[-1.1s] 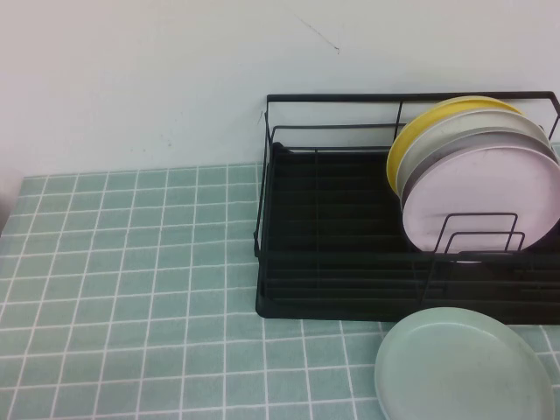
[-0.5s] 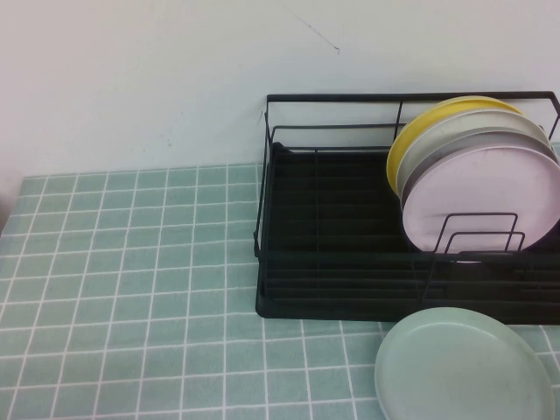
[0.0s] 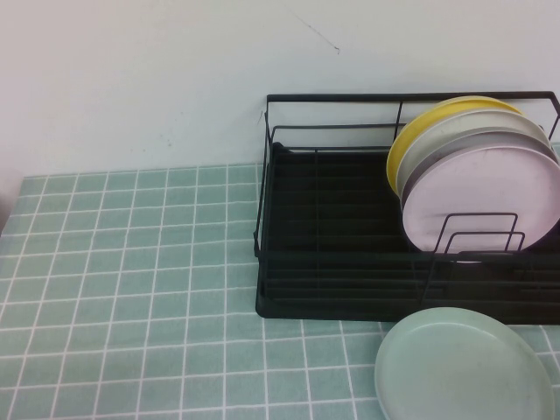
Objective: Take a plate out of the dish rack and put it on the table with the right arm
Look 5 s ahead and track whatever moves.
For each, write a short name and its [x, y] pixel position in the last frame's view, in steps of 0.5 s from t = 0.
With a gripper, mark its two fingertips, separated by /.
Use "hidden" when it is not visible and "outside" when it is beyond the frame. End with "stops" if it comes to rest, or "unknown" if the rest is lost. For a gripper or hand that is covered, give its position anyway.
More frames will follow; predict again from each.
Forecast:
pink plate: [482, 203] [482, 203] [482, 203] [482, 203] [482, 203] [482, 203] [482, 203] [482, 203] [483, 203] [486, 176] [555, 171]
robot's right gripper: outside outside outside outside outside outside [541, 155]/outside [510, 157]/[525, 133] [509, 170]/[523, 148] [534, 133]/[540, 125] outside

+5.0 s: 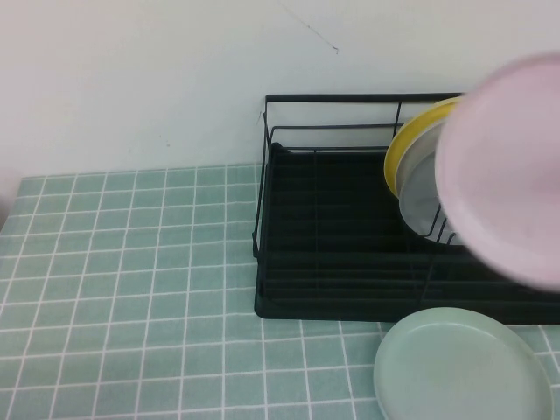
pink plate: [555, 171] [520, 317] [480, 361] [477, 365] [472, 367] [468, 371] [464, 375] stops
robot's right gripper: outside outside [547, 358]/[553, 358] [538, 361]/[544, 362] [529, 363]/[546, 364] outside outside outside outside outside outside

